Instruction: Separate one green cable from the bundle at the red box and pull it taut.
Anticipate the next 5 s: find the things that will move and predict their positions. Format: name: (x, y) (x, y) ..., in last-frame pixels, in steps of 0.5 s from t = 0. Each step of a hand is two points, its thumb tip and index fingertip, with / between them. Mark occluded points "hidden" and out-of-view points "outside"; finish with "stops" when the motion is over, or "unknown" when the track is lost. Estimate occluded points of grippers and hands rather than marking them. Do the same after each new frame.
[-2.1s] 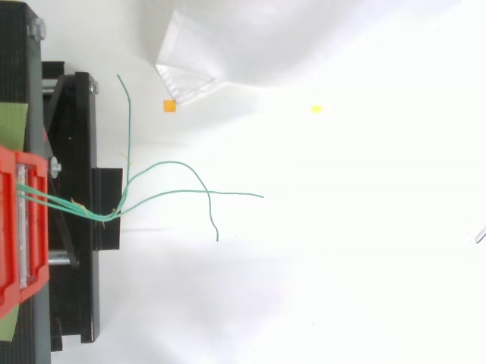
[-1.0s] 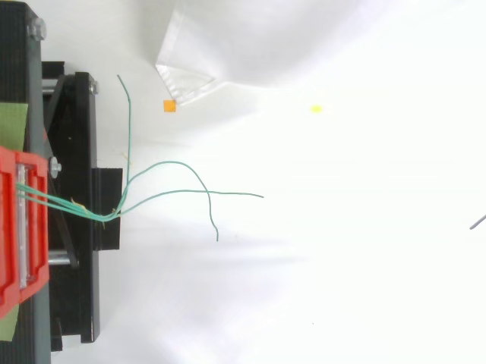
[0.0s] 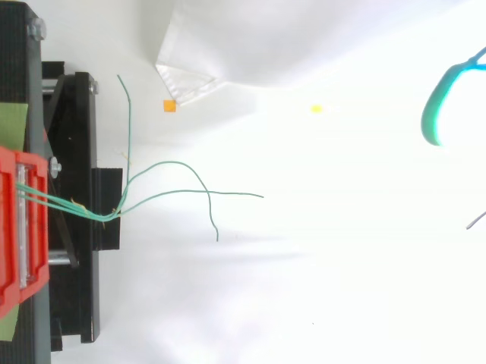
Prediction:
robot hand with glowing fingertips: (484, 182)/(451, 144) (468, 188)/(340, 167) (417, 230)/(276, 180) (357, 280)/(225, 192) (297, 331)/(173, 203) (266, 284)/(159, 189) (240, 257)/(145, 183) (226, 260)/(130, 189) (218, 264)/(118, 188) (210, 268)/(106, 187) (197, 278)/(97, 199)

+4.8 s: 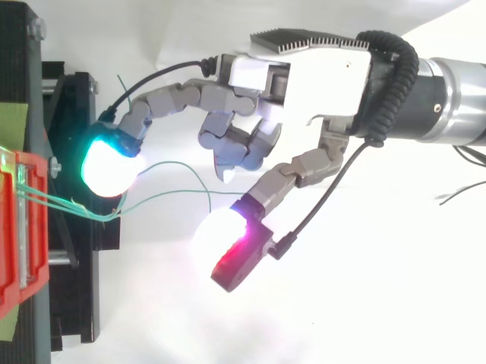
green cable: (97, 180) (97, 180) (97, 180) (100, 191) (104, 197) (111, 199) (103, 169) (92, 171) (96, 175) (99, 180) (109, 187)
green cable: (131, 195) (131, 195) (131, 195) (133, 205) (137, 214) (144, 212) (137, 175) (131, 181) (135, 186) (139, 191) (148, 197)
green cable: (138, 202) (138, 202) (138, 202) (139, 216) (143, 225) (148, 226) (142, 185) (137, 189) (141, 193) (144, 198) (152, 207)
robot hand with glowing fingertips: (204, 275)/(102, 194) (187, 282)/(90, 206) (168, 285)/(76, 205) (159, 320)/(70, 237) (159, 345)/(77, 270) (164, 355)/(89, 290) (156, 334)/(73, 256) (156, 296)/(80, 217) (162, 293)/(86, 221) (169, 289)/(93, 226) (169, 293)/(103, 237)

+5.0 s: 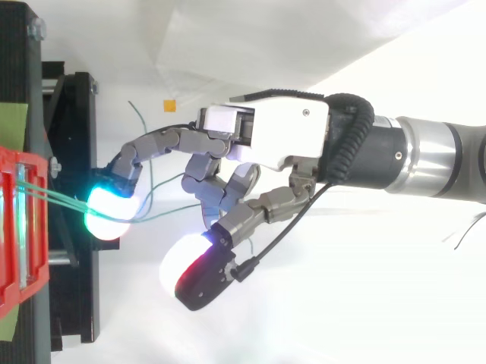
green cable: (109, 187) (118, 187) (116, 176) (114, 163) (105, 166) (95, 180) (92, 173) (98, 172) (100, 186) (104, 187) (97, 169)
green cable: (148, 197) (159, 197) (156, 186) (159, 169) (144, 179) (131, 200) (130, 187) (138, 182) (137, 203) (139, 201) (138, 179)
green cable: (152, 207) (159, 206) (157, 192) (156, 174) (143, 179) (133, 199) (134, 191) (137, 187) (141, 213) (144, 209) (142, 188)
robot hand with glowing fingertips: (169, 293)/(103, 237) (166, 290)/(122, 243) (164, 273)/(123, 231) (166, 244)/(130, 208) (165, 212)/(132, 183) (159, 203)/(107, 160) (137, 227)/(70, 153) (133, 288)/(73, 210) (140, 357)/(80, 277) (146, 352)/(93, 275) (142, 300)/(99, 234)

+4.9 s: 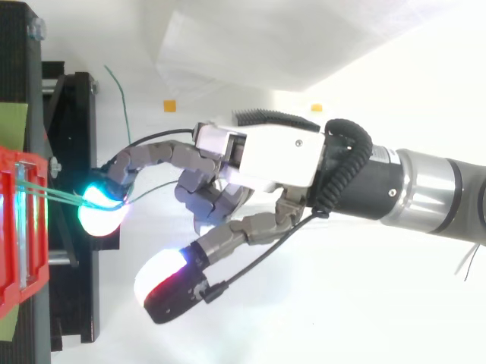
green cable: (96, 169) (100, 169) (105, 168) (105, 167) (107, 166) (108, 159) (107, 147) (107, 143) (109, 139) (112, 135) (106, 143)
green cable: (137, 179) (141, 178) (146, 178) (148, 176) (151, 174) (156, 164) (160, 151) (160, 147) (161, 141) (163, 136) (161, 141)
green cable: (141, 188) (144, 186) (147, 185) (148, 182) (151, 180) (154, 168) (156, 152) (156, 150) (157, 145) (159, 138) (155, 141)
robot hand with glowing fingertips: (142, 303)/(97, 234) (141, 290)/(105, 236) (140, 278)/(114, 239) (137, 248)/(115, 239) (133, 215)/(118, 240) (138, 186)/(128, 226) (146, 163)/(139, 206) (148, 174)/(139, 202) (150, 184)/(142, 196) (152, 191)/(146, 187) (157, 207)/(134, 178)

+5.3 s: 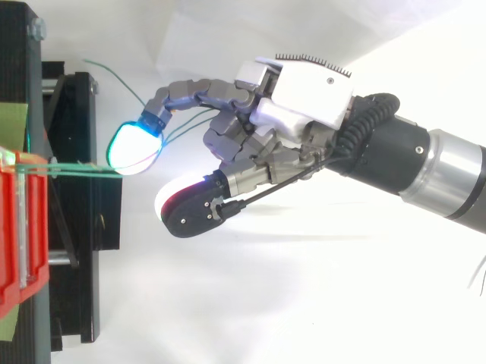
green cable: (102, 148) (105, 167) (107, 185) (108, 199) (115, 219) (121, 230) (123, 226) (126, 222) (127, 219) (127, 220) (123, 224)
green cable: (159, 145) (149, 154) (139, 163) (132, 172) (137, 208) (139, 227) (144, 212) (152, 189) (160, 171) (160, 173) (152, 167)
green cable: (153, 143) (145, 152) (137, 161) (133, 173) (139, 223) (143, 248) (147, 227) (153, 196) (158, 172) stops
robot hand with glowing fingertips: (160, 217)/(127, 172) (148, 227)/(109, 172) (135, 237)/(91, 172) (126, 272)/(80, 194) (118, 338)/(78, 253) (111, 362)/(81, 293) (116, 329)/(97, 285) (126, 270)/(119, 253) (134, 226)/(138, 227) (134, 244)/(140, 231) (106, 273)/(115, 248)

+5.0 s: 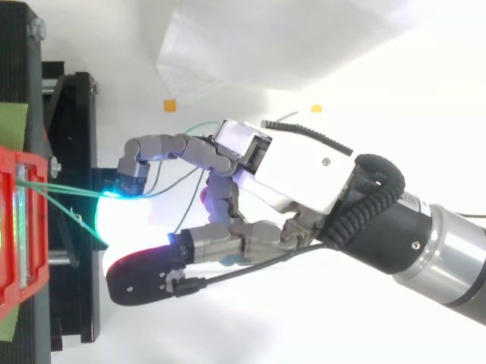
green cable: (123, 224) (123, 226) (125, 231) (123, 250) (118, 277) (112, 304) (112, 303) (116, 282) (121, 261) (125, 239) (127, 229)
green cable: (152, 167) (154, 172) (154, 185) (153, 211) (153, 243) (152, 274) (151, 279) (153, 257) (161, 221) (167, 181) (171, 161)
green cable: (159, 173) (162, 177) (164, 189) (164, 217) (163, 253) (163, 289) (162, 293) (163, 266) (167, 226) (171, 178) (166, 154)
robot hand with glowing fingertips: (106, 273)/(115, 248) (101, 279)/(108, 248) (96, 301)/(103, 259) (95, 323)/(97, 277) (95, 340)/(87, 297) (96, 357)/(77, 317) (106, 362)/(87, 325) (125, 354)/(110, 312) (151, 330)/(135, 277) (165, 265)/(145, 232) (185, 209)/(156, 205)

